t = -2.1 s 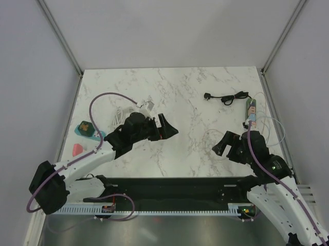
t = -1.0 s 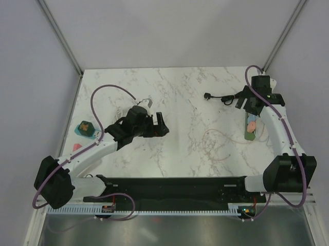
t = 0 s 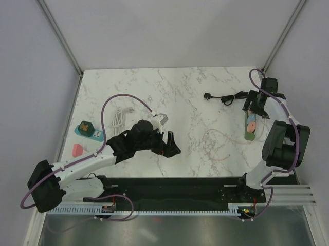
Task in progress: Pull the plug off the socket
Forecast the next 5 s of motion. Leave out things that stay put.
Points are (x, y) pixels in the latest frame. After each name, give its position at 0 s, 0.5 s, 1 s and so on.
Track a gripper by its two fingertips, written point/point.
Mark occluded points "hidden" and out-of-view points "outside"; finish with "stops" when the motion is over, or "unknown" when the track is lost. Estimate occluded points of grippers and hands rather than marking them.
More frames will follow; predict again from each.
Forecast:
green power strip: (250, 119) (250, 119) (246, 118) (220, 118) (193, 120) stops
salmon pink plug: (251, 127) (250, 126) (244, 125) (219, 126) (193, 128) (191, 129) stops
light blue plug: (252, 118) (251, 118) hidden hidden hidden (190, 120) (191, 120) hidden hidden hidden hidden
robot's left gripper: (167, 145)/(180, 151) (167, 145)/(180, 150) (168, 146)/(181, 152) (169, 146)/(181, 152) (175, 137)/(188, 142) (177, 137)/(189, 141) (183, 131)/(195, 134) (183, 127)/(194, 130) (187, 127)/(193, 128) (187, 127)/(193, 128) (183, 127)/(194, 130)
robot's right gripper: (247, 111)/(263, 117) (242, 116)/(256, 121) (244, 118)/(252, 120) (216, 115)/(224, 118) (184, 120)/(198, 123) (189, 106)/(205, 108) (208, 122)/(224, 124) (206, 134)/(211, 135) (199, 136)/(203, 137) (195, 134)/(198, 135) (194, 135)/(196, 135)

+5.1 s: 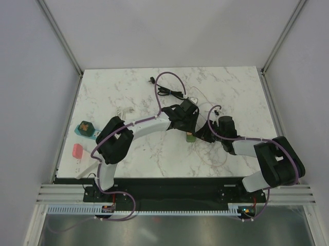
salmon pink plug: (190, 129) (188, 129) (187, 128) (186, 128) (185, 128) (184, 128) (182, 128) (182, 129) (184, 130) (188, 130) (188, 127)
light blue plug: hidden hidden hidden hidden (188, 119) (187, 119) (187, 120) (187, 121) (189, 122) (191, 124) (194, 125)
robot's left gripper: (184, 128)/(193, 130) (187, 129)/(190, 130) (186, 128)/(190, 129) (184, 128)/(188, 129) (184, 128)/(188, 129) (184, 129)/(188, 130) (182, 129)/(186, 130) (182, 130)/(186, 131) (183, 128)/(187, 129) (186, 129)/(190, 129) (188, 126)/(192, 127)
robot's right gripper: (194, 135)/(196, 136) (191, 135)/(193, 135) (191, 135)/(192, 136) (190, 135)/(191, 135) (189, 135)/(190, 135) (189, 135)/(190, 135) (187, 135)/(189, 135) (187, 136)/(188, 136) (189, 141)/(198, 143) (192, 142)/(202, 145) (193, 141)/(204, 143)

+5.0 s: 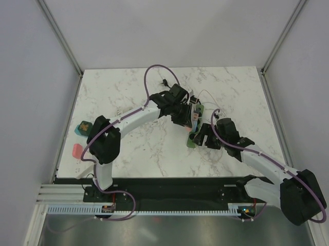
salmon pink plug: (188, 127) (172, 125) (160, 122) (155, 117) (155, 118) hidden hidden hidden hidden hidden hidden
robot's left gripper: (187, 126)/(191, 126) (170, 128)/(174, 129) (152, 114)/(156, 113) (149, 113)/(156, 110) (156, 112)/(164, 111) (179, 130)/(189, 133) (186, 126)/(196, 129) (189, 125)/(197, 127) stops
robot's right gripper: (193, 141)/(204, 143) (202, 134)/(215, 137) (209, 132)/(223, 136) (209, 134)/(224, 137) (208, 135)/(223, 138) (207, 137)/(222, 140) (204, 140)/(219, 143) (200, 140)/(213, 143) (201, 134)/(209, 137) (198, 131)/(202, 132) (197, 130)/(200, 131)

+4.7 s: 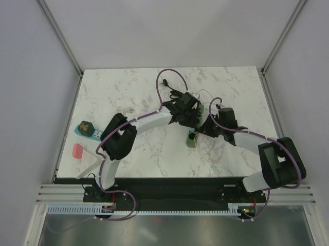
light blue plug: (194, 126) (193, 126) (192, 126) (191, 126) (190, 126) (189, 126) (188, 127) (187, 127) (188, 129) (190, 129) (191, 129)
robot's right gripper: (198, 130)/(200, 132) (195, 130)/(197, 130) (195, 130)/(197, 131) (195, 130)/(196, 130) (194, 130)/(195, 130) (194, 130)/(195, 130) (192, 129)/(194, 130) (191, 130)/(193, 131) (193, 136)/(198, 137) (190, 136)/(198, 138) (190, 137)/(196, 138)

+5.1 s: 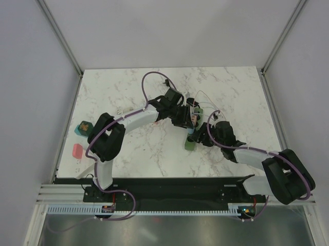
light blue plug: (191, 129) (192, 129) (191, 131) (193, 132) (193, 133) (193, 133) (192, 132) (193, 131) hidden (222, 75) (225, 82)
robot's left gripper: (189, 127)/(193, 127) (190, 128)/(194, 127) (189, 129)/(192, 129) (188, 129)/(197, 130) (187, 128)/(200, 130) (192, 129)/(202, 132) (191, 132)/(198, 134) (190, 131)/(197, 133) (206, 112)/(213, 115) (222, 77)/(228, 82) (224, 80)/(228, 85)
robot's right gripper: (190, 137)/(196, 139) (191, 137)/(197, 140) (193, 140)/(195, 141) (193, 141)/(195, 142) (193, 141)/(195, 142) (193, 141)/(196, 142) (194, 140)/(198, 142) (194, 140)/(207, 143) (213, 128)/(229, 132) (214, 128)/(231, 130) (199, 105)/(214, 105)

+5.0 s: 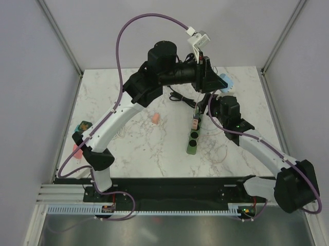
light blue plug: (225, 83) (210, 89) (196, 95) (165, 102) (150, 135) (146, 138) (153, 131) (159, 127) (161, 126) (163, 126) (163, 126)
robot's left gripper: (224, 81)/(228, 85) (209, 87)/(212, 90) (194, 93)/(199, 95) (164, 101)/(168, 101) (148, 134)/(152, 134) (137, 139)/(152, 136) (139, 131)/(155, 128) (154, 107)/(169, 107) (159, 102)/(167, 102) (148, 84)/(157, 81) (170, 117)/(179, 117)
robot's right gripper: (199, 103)/(213, 104) (214, 87)/(215, 87) (248, 35)/(248, 35) (197, 32)/(197, 32) (160, 73)/(161, 73) (161, 93)/(175, 92) (177, 91)/(193, 87) (178, 113)/(192, 107) (176, 114)/(190, 108) (179, 126)/(194, 120) (215, 111)/(233, 114)

